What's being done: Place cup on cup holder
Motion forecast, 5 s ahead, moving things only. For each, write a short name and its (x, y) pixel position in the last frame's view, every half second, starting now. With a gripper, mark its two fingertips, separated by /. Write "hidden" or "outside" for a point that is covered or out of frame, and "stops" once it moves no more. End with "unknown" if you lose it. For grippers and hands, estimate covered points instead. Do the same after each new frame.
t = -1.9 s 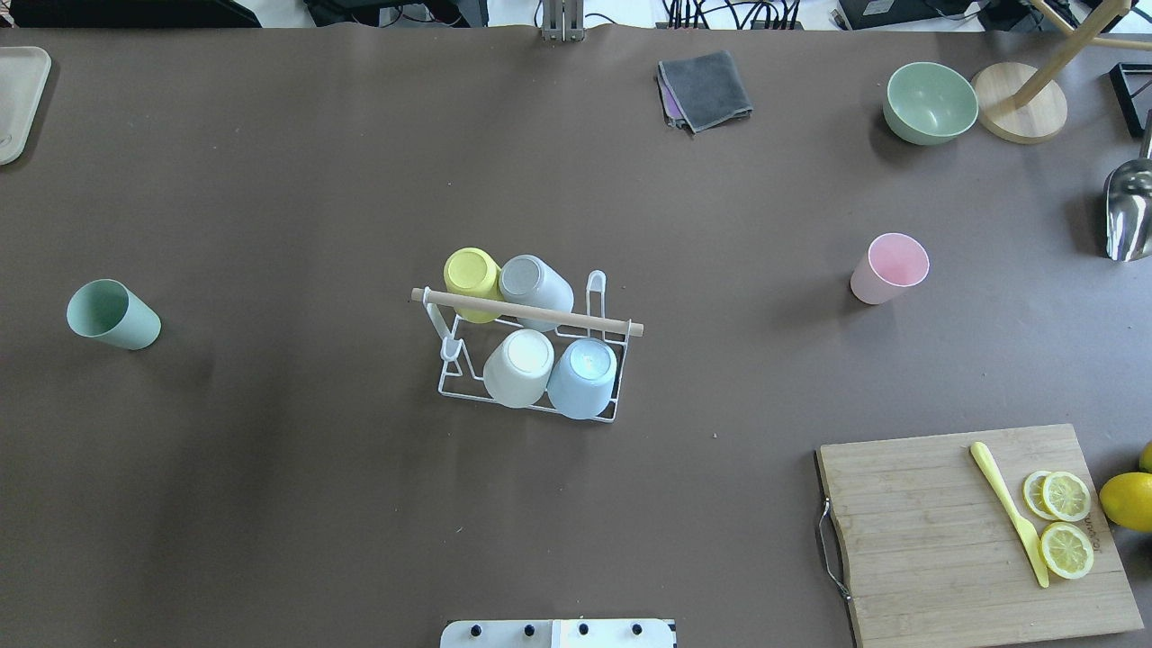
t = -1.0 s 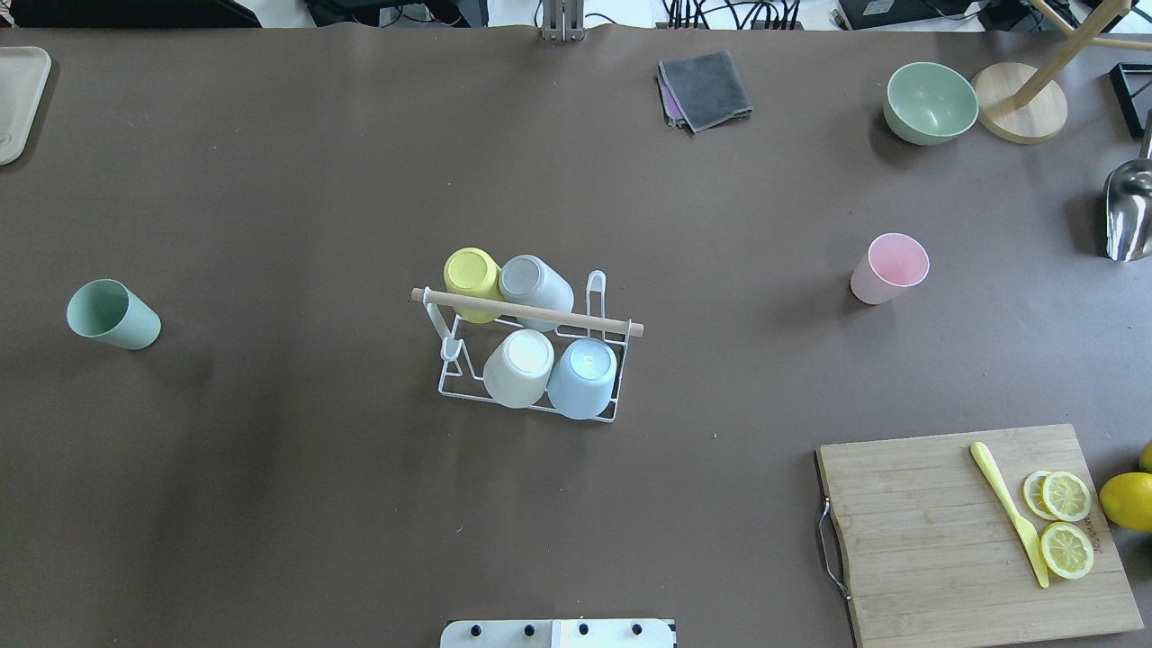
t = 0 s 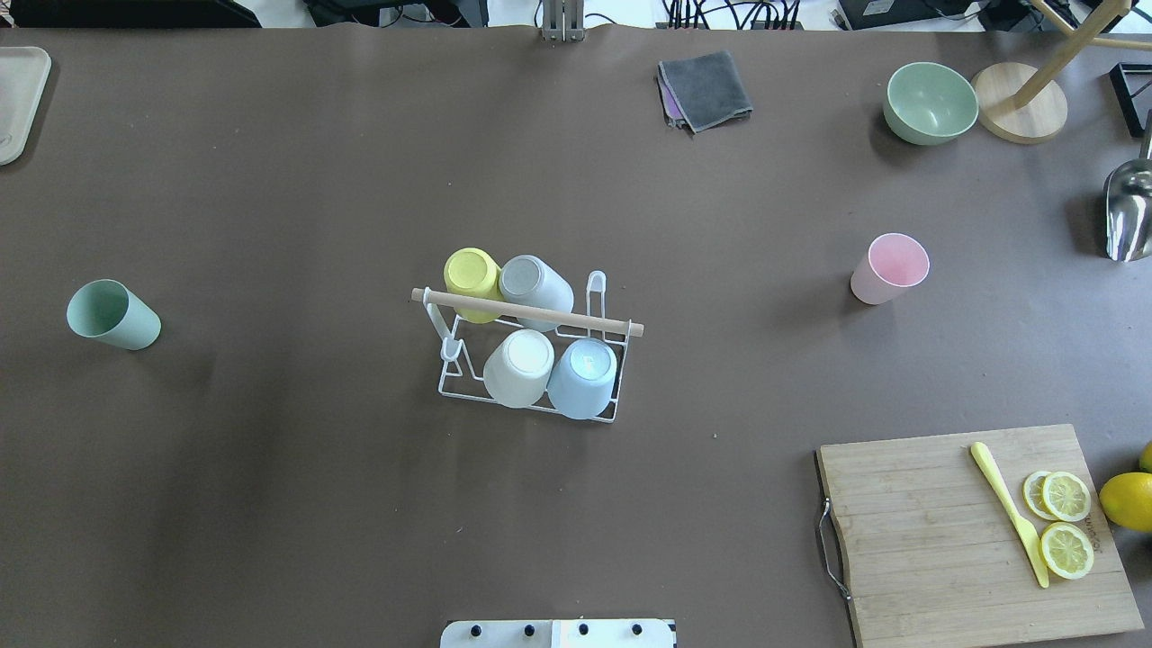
robot's left gripper: outside outside outside outside outside (8, 169)/(77, 183) (54, 204)/(120, 214) (81, 238)/(145, 246) (93, 263)/(155, 268) (94, 275)/(155, 281) (98, 296)/(157, 304)
robot's right gripper: outside (1062, 224)/(1119, 204) (972, 215)/(1030, 180) (895, 206)/(942, 158) (830, 235)/(849, 176) (830, 256)/(829, 199) (830, 279)/(821, 223) (834, 302)/(825, 244) (842, 322)/(831, 264) (846, 324)/(832, 266) (855, 318)/(840, 261)

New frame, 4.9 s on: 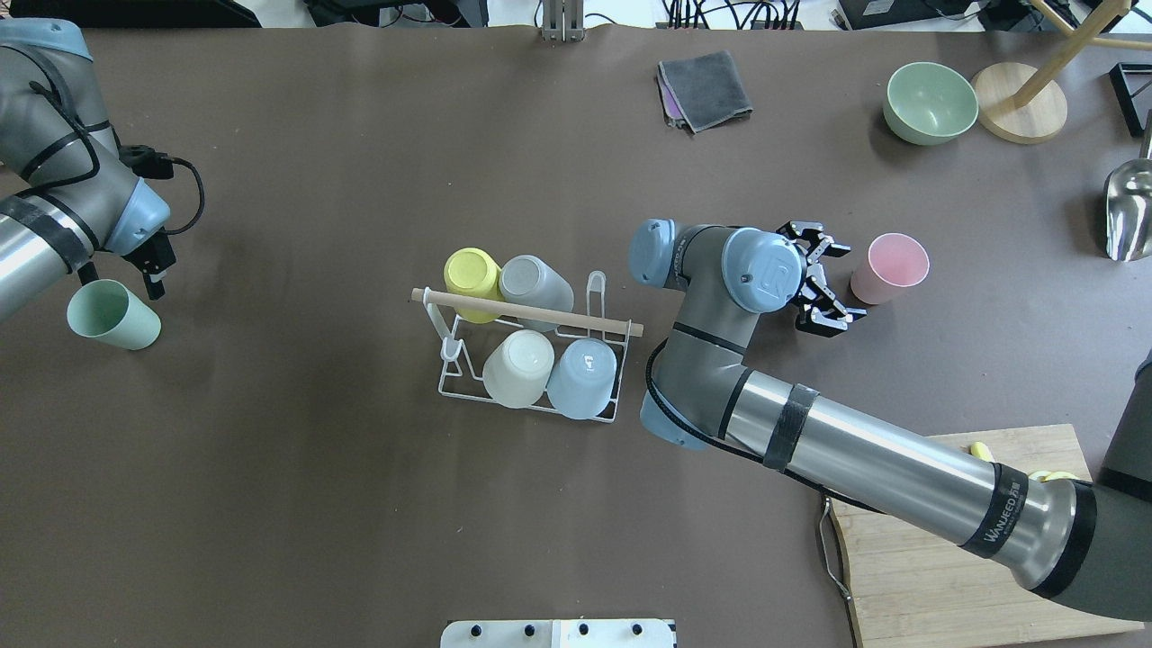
mint green cup: (113, 315) (113, 315) (113, 315) (113, 316) (112, 316) (111, 317) (91, 310) (52, 285) (42, 260) (85, 209) (128, 159)
pink cup: (889, 268) (889, 268) (889, 268) (891, 268) (893, 267) (895, 266) (914, 254) (971, 221) (1010, 208) (987, 203) (965, 199)
robot's left gripper: (96, 290)/(156, 297) (102, 303)/(160, 311) (110, 316)/(167, 325) (101, 322)/(158, 332) (99, 322)/(155, 332) (106, 326)/(148, 334) (87, 321)/(129, 330) (49, 292)/(91, 305) (20, 269)/(60, 292) (39, 217)/(84, 242) (115, 143)/(158, 169)
robot's right gripper: (852, 320)/(837, 262) (865, 313)/(849, 256) (877, 312)/(862, 255) (886, 311)/(871, 254) (896, 309)/(880, 252) (899, 304)/(884, 250) (913, 290)/(900, 248) (974, 258)/(964, 212) (1003, 246)/(1008, 200) (988, 236)/(999, 195) (963, 233)/(970, 191)

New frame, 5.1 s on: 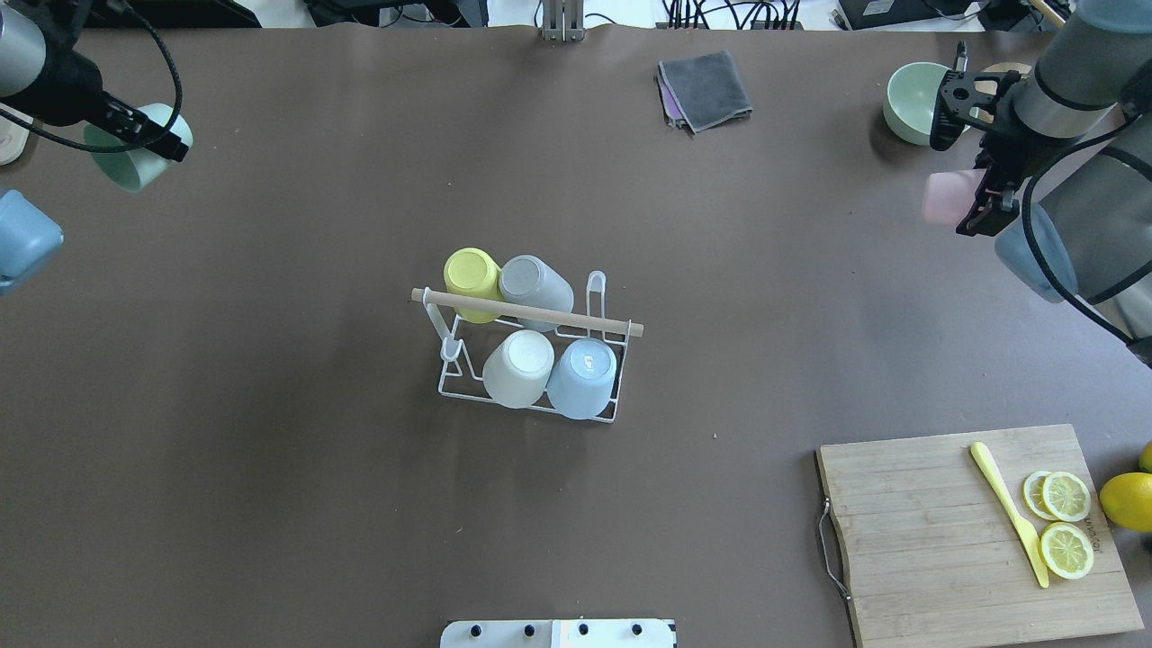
mint green cup: (139, 146) (228, 161) (317, 176) (385, 202) (386, 269) (387, 335) (407, 327) (428, 320) (437, 317) stops
pink cup: (959, 198) (945, 197) (931, 195) (909, 195) (863, 196) (817, 198) (780, 195) (744, 191) (692, 179) (671, 172) (629, 199)
robot's left gripper: (138, 130)/(182, 155) (239, 102)/(280, 126) (333, 127)/(379, 151) (383, 187)/(434, 211) (351, 284)/(403, 313) (371, 305)/(425, 333) (390, 294)/(445, 320) (412, 292)/(467, 317) (420, 288)/(475, 313) (427, 289)/(482, 312) (431, 292)/(485, 315)
robot's right gripper: (954, 238)/(959, 196) (927, 247)/(927, 203) (914, 238)/(915, 193) (900, 234)/(902, 187) (856, 248)/(856, 199) (807, 234)/(804, 183) (779, 221)/(781, 168) (722, 226)/(735, 174) (657, 210)/(678, 164) (624, 198)/(648, 155) (593, 216)/(616, 172)

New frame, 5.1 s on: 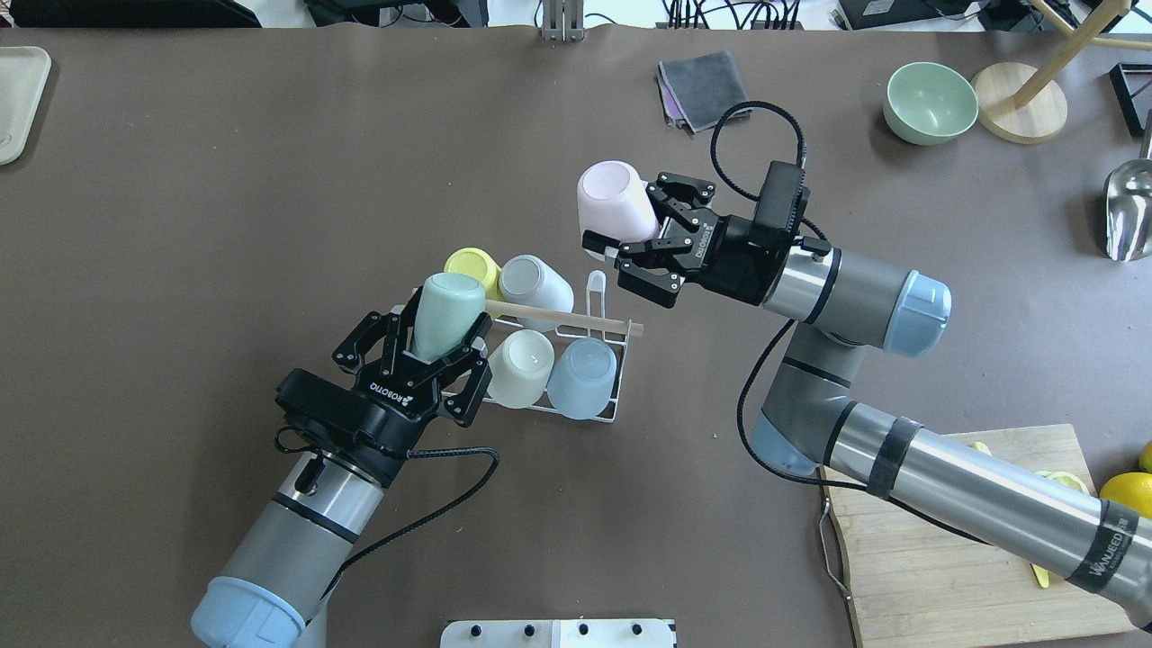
mint green cup: (446, 319) (445, 317) (443, 312) (441, 308) (443, 312) (445, 321) (450, 344) (453, 355) stops
pink cup: (617, 207) (594, 240) (593, 248) (592, 257) (592, 257) (592, 258) (597, 288) (599, 300) stops
robot's left gripper: (431, 292)/(485, 316) (429, 288)/(483, 312) (423, 277)/(478, 300) (425, 282)/(479, 304) (429, 290)/(482, 313) (429, 295)/(482, 318) (419, 297)/(487, 327) (416, 296)/(487, 328) (394, 218)/(470, 250) (339, 64)/(418, 108) outside/(274, 37)
robot's right gripper: (577, 230)/(599, 185) (553, 272)/(574, 223) (558, 281)/(578, 231) (555, 281)/(576, 232) (555, 281)/(576, 233) (555, 280)/(576, 232) (559, 288)/(587, 224) (558, 288)/(587, 223) (568, 249)/(599, 185) (588, 211)/(616, 151) (663, 188)/(695, 144)

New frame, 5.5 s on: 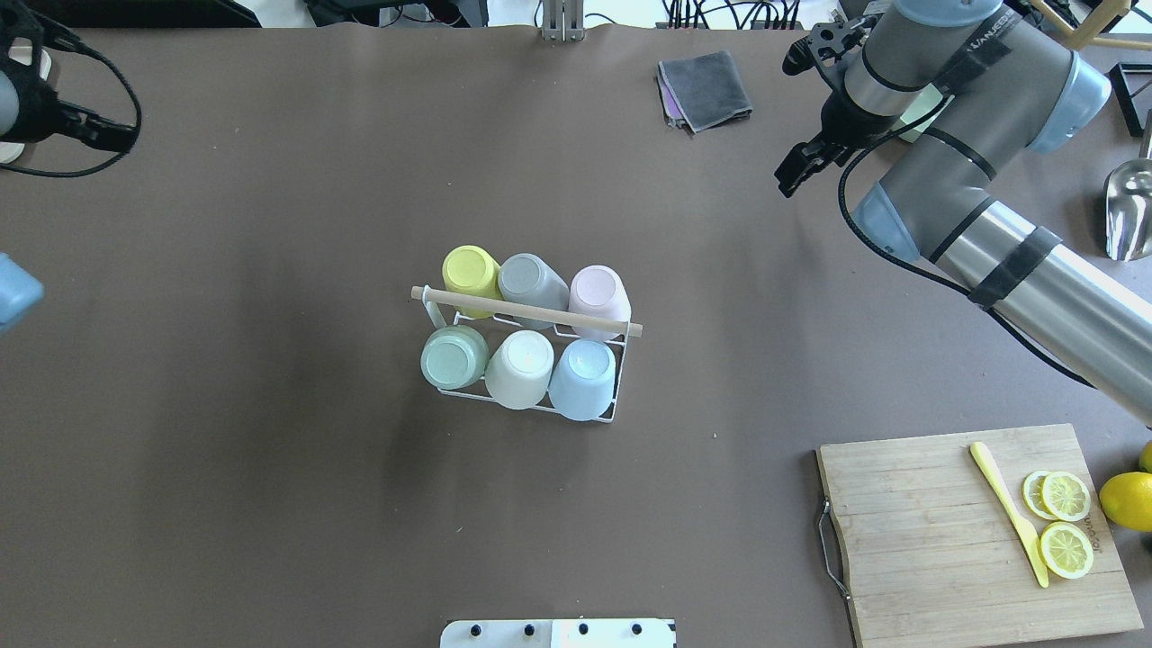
robot's left gripper: (56, 101)/(127, 135) outside outside outside outside outside outside outside stops
robot's right gripper: (780, 198)/(827, 171) (918, 192)/(980, 176) (1101, 233)/outside outside outside stops

